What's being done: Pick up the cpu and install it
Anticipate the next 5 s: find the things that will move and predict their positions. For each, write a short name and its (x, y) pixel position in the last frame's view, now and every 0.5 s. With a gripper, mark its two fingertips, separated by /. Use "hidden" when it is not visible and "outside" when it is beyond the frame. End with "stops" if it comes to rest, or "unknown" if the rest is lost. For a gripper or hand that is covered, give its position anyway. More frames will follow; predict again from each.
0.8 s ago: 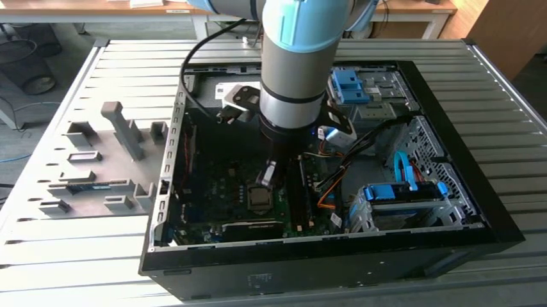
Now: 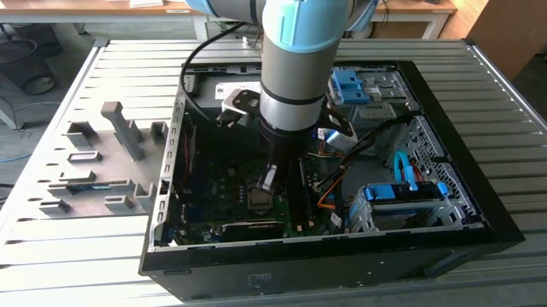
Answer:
gripper: (279, 191)/(279, 192) (279, 196)/(279, 196) (279, 200)/(279, 200) stops

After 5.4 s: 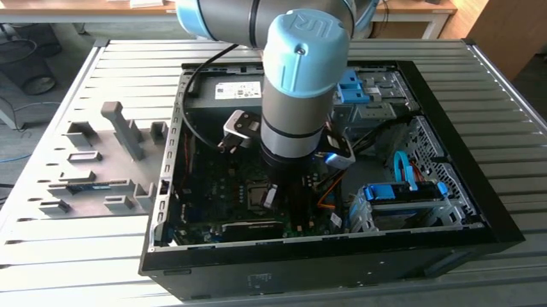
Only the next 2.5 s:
gripper: (280, 201)/(280, 201) (280, 197)/(280, 198) (280, 191)/(280, 191) (281, 185)/(280, 185) stops

